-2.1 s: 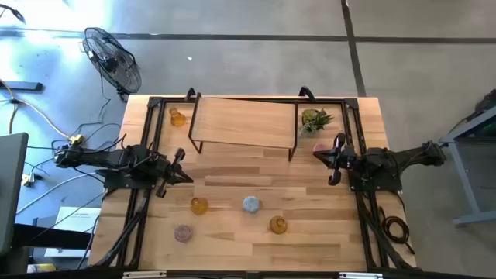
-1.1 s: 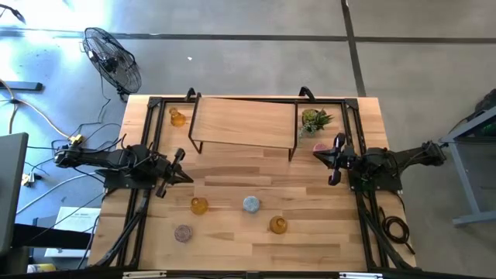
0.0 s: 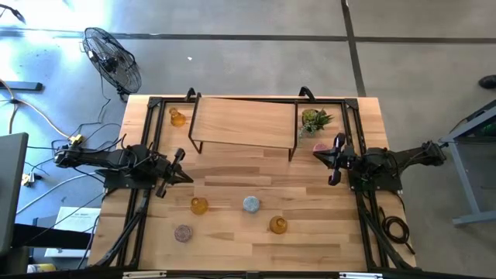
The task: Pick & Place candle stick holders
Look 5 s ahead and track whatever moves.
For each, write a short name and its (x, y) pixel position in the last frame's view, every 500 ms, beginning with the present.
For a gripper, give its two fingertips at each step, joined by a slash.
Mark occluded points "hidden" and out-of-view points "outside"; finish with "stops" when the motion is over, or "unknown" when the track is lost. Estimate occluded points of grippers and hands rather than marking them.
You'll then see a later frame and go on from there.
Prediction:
robot's left gripper: (194, 183)/(194, 183) (194, 183)/(194, 183) (194, 183)/(194, 183) (195, 181)/(195, 181) (197, 168)/(197, 168) (196, 150)/(196, 159) (179, 124)/(181, 142) (160, 84)/(174, 99) (149, 76)/(166, 84) (145, 80)/(162, 84) (177, 97)/(191, 102)
robot's right gripper: (312, 153)/(313, 153) (313, 153)/(313, 153) (313, 157)/(313, 157) (312, 157)/(312, 155) (314, 149)/(318, 140) (314, 149)/(318, 139) (314, 149)/(318, 139) (314, 150)/(318, 140) (313, 152)/(316, 143) (313, 154)/(315, 145) (310, 156)/(313, 147)

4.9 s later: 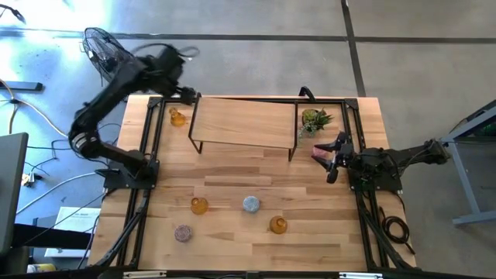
robot's left gripper: (173, 92)/(187, 98) (176, 100)/(189, 105) (165, 106)/(179, 111) (169, 106)/(182, 112) (165, 109)/(179, 114) (164, 109)/(178, 114) (164, 109)/(177, 114) (163, 107)/(177, 112) (163, 107)/(177, 111) (165, 112)/(179, 116) (167, 112)/(181, 115)

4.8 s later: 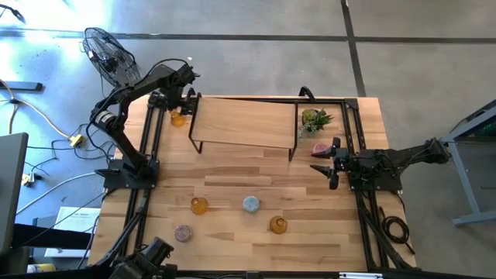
amber glass candlestick holder: (177, 117) (177, 117) (177, 117) (179, 118) (180, 118) (178, 118) (177, 118) (176, 117) (174, 116) (171, 109) (182, 91)
robot's left gripper: (166, 112)/(180, 115) (169, 112)/(183, 115) (170, 111)/(183, 114) (171, 113)/(184, 116) (173, 114)/(181, 116) (174, 116)/(180, 118) (171, 112)/(178, 114) (170, 112)/(177, 114) (168, 112)/(175, 114) (165, 106)/(172, 108) (172, 84)/(179, 85)

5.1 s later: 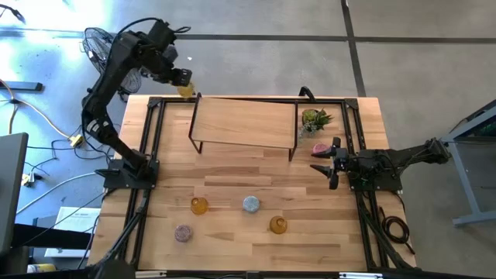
amber glass candlestick holder: (184, 88) (201, 98) (210, 103) stops
robot's left gripper: (176, 83)/(183, 85) (196, 93)/(202, 97) (202, 96)/(208, 100) (204, 97)/(212, 103) (205, 98)/(216, 105) (211, 79)/(222, 87) (217, 96)/(224, 110) (220, 111)/(226, 128) (201, 110)/(209, 130) (193, 115)/(202, 133) (190, 119)/(198, 136)
robot's right gripper: (310, 165)/(311, 156) (310, 164)/(311, 155) (310, 164)/(311, 154) (310, 164)/(311, 155) (310, 164)/(311, 155) (310, 164)/(311, 155) (311, 163)/(312, 152) (317, 156)/(318, 146) (322, 132)/(326, 122) (313, 141)/(320, 128) (324, 140)/(334, 130)

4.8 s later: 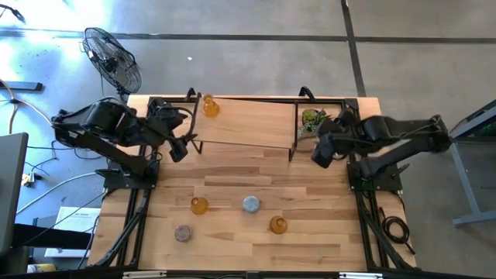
robot's left gripper: (188, 117)/(197, 134) (199, 122)/(205, 140) (203, 127)/(209, 145) (206, 132)/(211, 150) stops
robot's right gripper: (315, 141)/(323, 129) (325, 136)/(336, 127) (327, 145)/(337, 137) (319, 151)/(329, 144) (316, 152)/(325, 146) (316, 152)/(325, 146) (314, 152)/(323, 146) (310, 150)/(319, 144) (303, 145)/(312, 140) stops

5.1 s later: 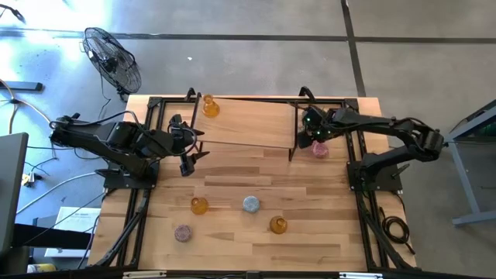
robot's left gripper: (205, 133)/(210, 151) (206, 136)/(210, 154) (206, 136)/(210, 154) (206, 136)/(210, 154) (206, 136)/(210, 154) (206, 136)/(210, 154) (206, 136)/(210, 154) (206, 136)/(210, 154) (203, 147)/(204, 166) (204, 153)/(204, 171) (207, 151)/(207, 169)
robot's right gripper: (304, 142)/(315, 139) (302, 147)/(313, 145) (302, 146)/(313, 144) (299, 144)/(310, 145) (297, 146)/(309, 147) (298, 151)/(309, 151) (297, 155)/(310, 155) (296, 156)/(311, 157) (295, 151)/(310, 150) (315, 148)/(331, 143) (324, 150)/(337, 138)

